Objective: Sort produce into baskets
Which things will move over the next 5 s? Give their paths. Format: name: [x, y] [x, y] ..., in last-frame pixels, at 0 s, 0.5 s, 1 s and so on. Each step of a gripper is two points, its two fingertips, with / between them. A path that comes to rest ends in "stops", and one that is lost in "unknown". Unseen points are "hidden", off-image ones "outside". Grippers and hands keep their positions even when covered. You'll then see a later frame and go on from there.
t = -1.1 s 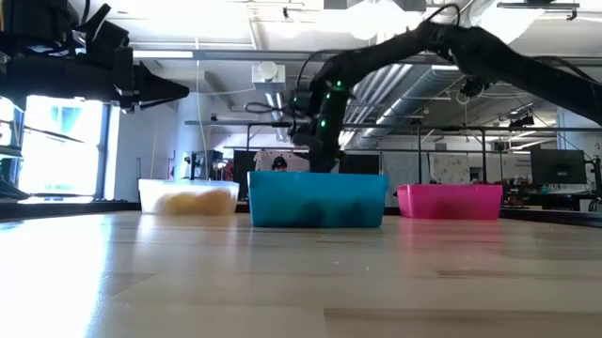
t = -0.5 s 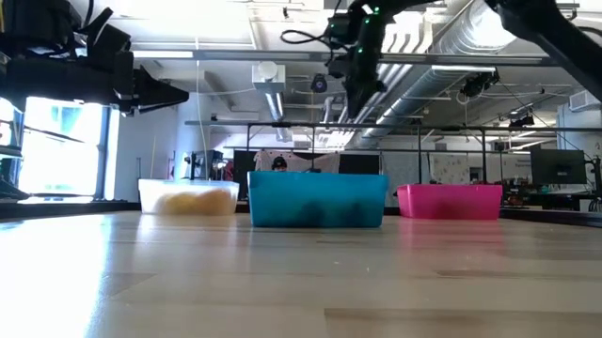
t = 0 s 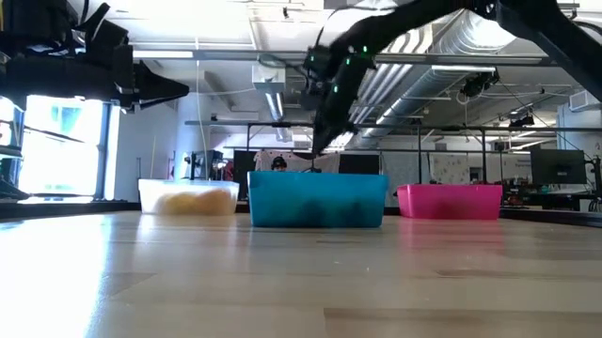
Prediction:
small yellow-green fruit: hidden hidden hidden hidden hidden [358, 152] [420, 163] hidden hidden hidden hidden
robot's left gripper: [189, 91]/[190, 89] [189, 91]/[190, 89] [189, 91]/[190, 89] [189, 90]/[190, 88] [189, 91]/[190, 90] [188, 92]/[189, 90] [185, 82]/[186, 80] [186, 85]/[187, 83] [180, 87]/[181, 85] [170, 82]/[171, 81] [162, 97]/[163, 96]
robot's right gripper: [314, 152]/[315, 152] [298, 174]/[310, 178] [301, 199]/[315, 202] [295, 206]/[311, 210] [297, 208]/[306, 211] [351, 158]/[359, 160] [421, 176]/[431, 177] [422, 184]/[441, 184] [410, 148]/[411, 148] [389, 124]/[389, 124] [421, 95]/[421, 95]

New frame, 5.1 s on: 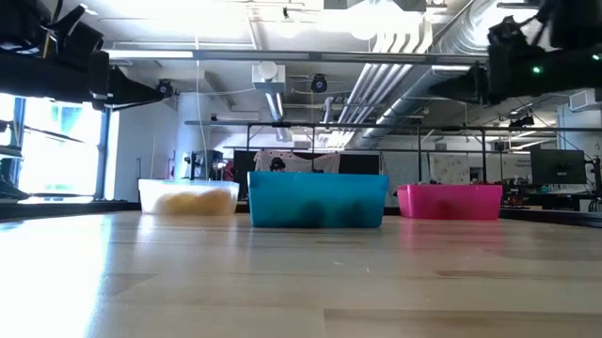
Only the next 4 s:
robot's right gripper: [428, 91]/[428, 91] [453, 114]/[453, 114] [461, 111]/[461, 111] stops

